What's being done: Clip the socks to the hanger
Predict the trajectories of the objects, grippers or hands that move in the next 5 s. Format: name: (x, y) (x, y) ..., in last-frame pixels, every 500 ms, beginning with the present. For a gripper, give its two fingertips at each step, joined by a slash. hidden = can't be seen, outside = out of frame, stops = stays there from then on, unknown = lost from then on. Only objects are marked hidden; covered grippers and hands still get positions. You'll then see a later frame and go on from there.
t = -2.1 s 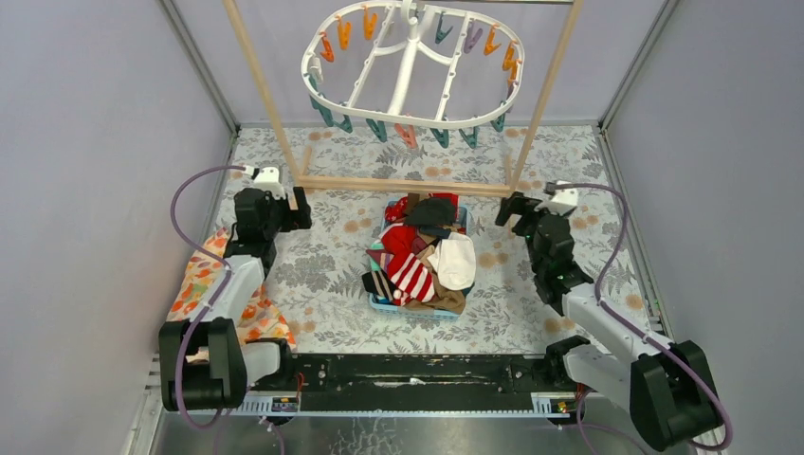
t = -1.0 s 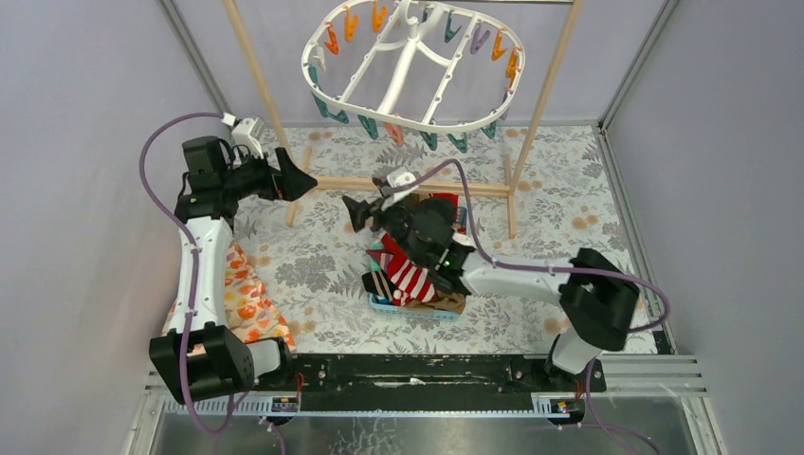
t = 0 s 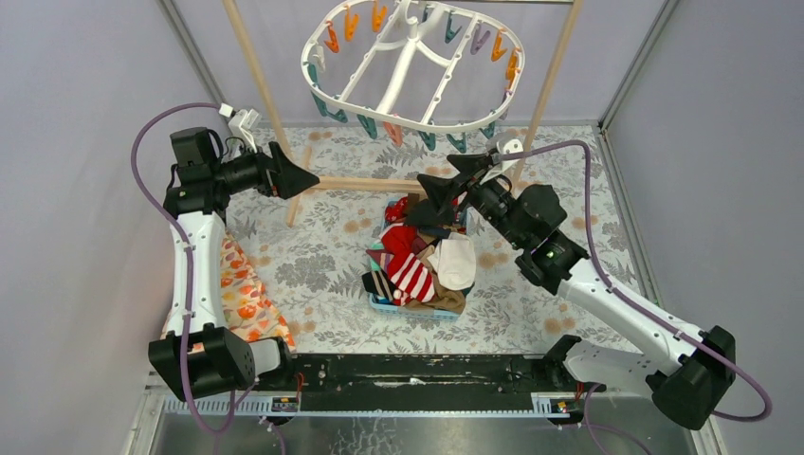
white round clip hanger: (412, 65) (415, 68) (412, 63) (413, 65) (415, 67) (417, 69) (408, 69) (393, 69) stops
robot's left gripper: (298, 171)/(318, 177) (307, 172)/(325, 180) (309, 173)/(327, 182) (309, 175)/(327, 185) (308, 177)/(327, 187) (310, 177)/(328, 187) (332, 147)/(349, 156) (350, 138)/(364, 138) (358, 131)/(370, 131) (360, 128)/(369, 128) (366, 127)/(366, 127)
robot's right gripper: (419, 175)/(448, 157) (409, 170)/(427, 157) (394, 156)/(409, 147) (396, 139)/(403, 135) (394, 139)/(403, 134) (393, 141)/(398, 138) (374, 138)/(379, 135) (359, 141)/(364, 138) (357, 140)/(363, 137) (356, 139)/(362, 136) (349, 163)/(375, 149)

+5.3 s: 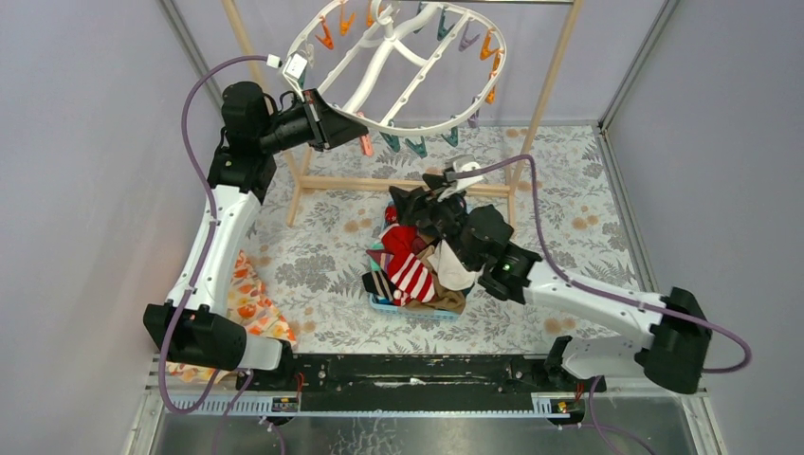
red and white striped sock: (408, 269) (408, 269) (407, 269) (409, 266) (411, 264) (411, 265) (412, 266) (406, 246) (400, 225) (408, 237) (417, 251)
robot's right gripper: (391, 187)/(423, 175) (438, 238)/(462, 237) (413, 270)/(427, 264) (416, 253)/(417, 253) (423, 261)/(443, 255) (397, 245)/(418, 231) (402, 254)/(409, 248) (404, 252)/(404, 252) (401, 200)/(401, 200) (406, 181)/(406, 181) (433, 237)/(433, 237)

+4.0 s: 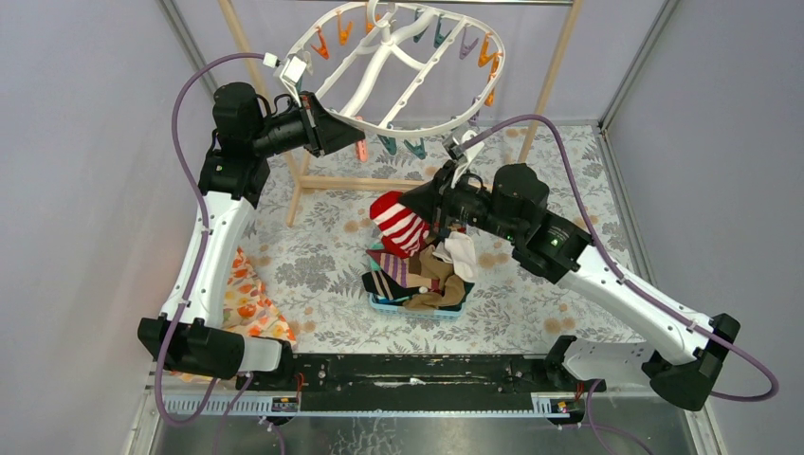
red and white striped sock: (400, 224) (408, 238) (417, 251) (430, 270) (433, 275) (433, 275) (431, 274) (427, 272) (427, 271) (406, 257) (380, 229)
robot's right gripper: (400, 197)/(400, 197) (407, 182)/(407, 182) (435, 241)/(435, 241) (435, 264)/(459, 249) (427, 231)/(450, 232) (422, 241)/(440, 244) (418, 234)/(430, 238) (420, 229)/(426, 233) (419, 228)/(419, 228) (396, 218)/(396, 218) (376, 195)/(376, 195)

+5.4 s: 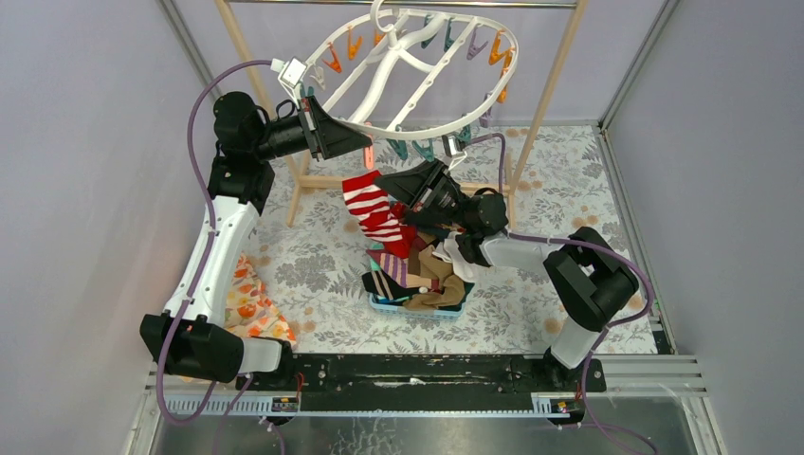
red and white striped sock: (376, 214) (376, 211) (377, 210) (378, 209) (378, 207) (380, 202) (373, 195) (368, 190) (377, 185) (372, 182) (367, 184)
robot's left gripper: (371, 138)/(371, 139) (371, 138)/(371, 138) (371, 138)/(371, 139) (371, 139)/(371, 139) (371, 139)/(371, 139) (371, 138)/(371, 138) (370, 137)/(372, 138) (366, 146)/(371, 152) (365, 167)/(367, 169) stops
robot's right gripper: (374, 178)/(374, 178) (374, 174)/(374, 174) (376, 173)/(376, 173) (378, 171)/(378, 171) (380, 165)/(380, 165) (383, 159)/(383, 159) (383, 156)/(382, 156) (385, 157)/(382, 152) (387, 163)/(384, 159) (407, 167)/(410, 160) (399, 153)/(407, 147)

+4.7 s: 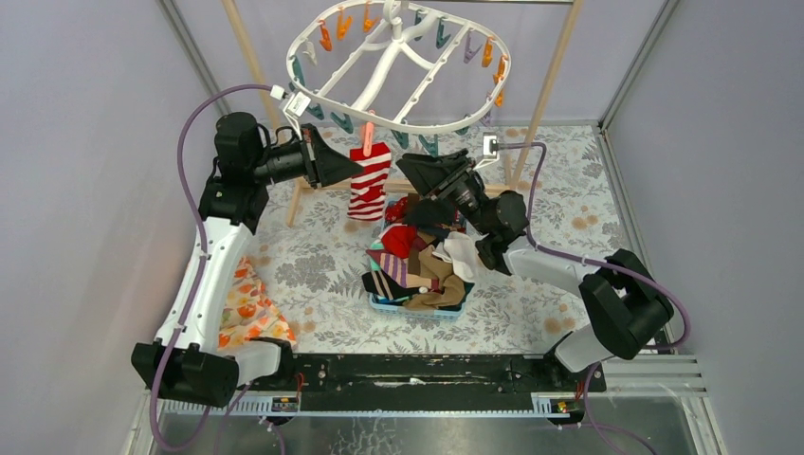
red and white striped sock: (368, 182) (367, 186) (365, 190) (365, 192) (365, 190) (361, 188) (347, 181) (335, 175) hidden (361, 166) (354, 171)
robot's left gripper: (364, 167)/(364, 167) (364, 168)/(364, 168) (363, 168)/(363, 168) (361, 167)/(361, 167) (361, 168)/(361, 168) (348, 156)/(357, 160) (337, 146)/(356, 155) (351, 139)/(367, 150) (371, 134)/(383, 141) (371, 129)/(385, 135) (370, 127)/(385, 132)
robot's right gripper: (399, 159)/(405, 154) (400, 149)/(408, 145) (401, 144)/(405, 142) (397, 143)/(419, 135) (395, 140)/(409, 134) (391, 145)/(397, 142) (375, 144)/(381, 141) (370, 148)/(376, 145) stops

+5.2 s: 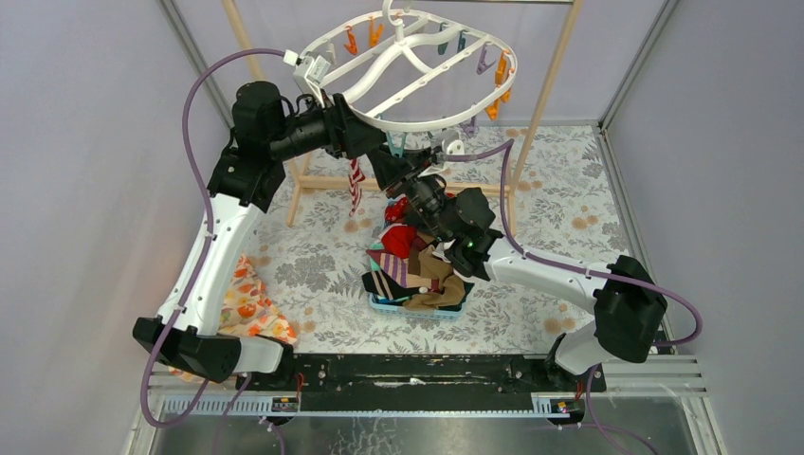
brown sock: (435, 282) (435, 282) (435, 282) (435, 283) (435, 283) (434, 284) (431, 282) (416, 268) (405, 247) (395, 226) (388, 218)
robot's left gripper: (375, 128)/(387, 133) (379, 128)/(383, 129) (379, 128)/(383, 129) (380, 131)/(384, 132) (380, 132)/(384, 133) (380, 133)/(384, 134) (380, 133)/(383, 135) (382, 135)/(385, 137) (387, 138)/(390, 138) stops
robot's right gripper: (367, 148)/(373, 145) (365, 152)/(376, 146) (412, 196)/(445, 187) (433, 243)/(464, 234) (407, 261)/(431, 242) (413, 262)/(419, 254) (406, 261)/(406, 261) (393, 230)/(393, 230) (404, 190)/(404, 190) (394, 175)/(394, 175) (388, 171)/(388, 171)

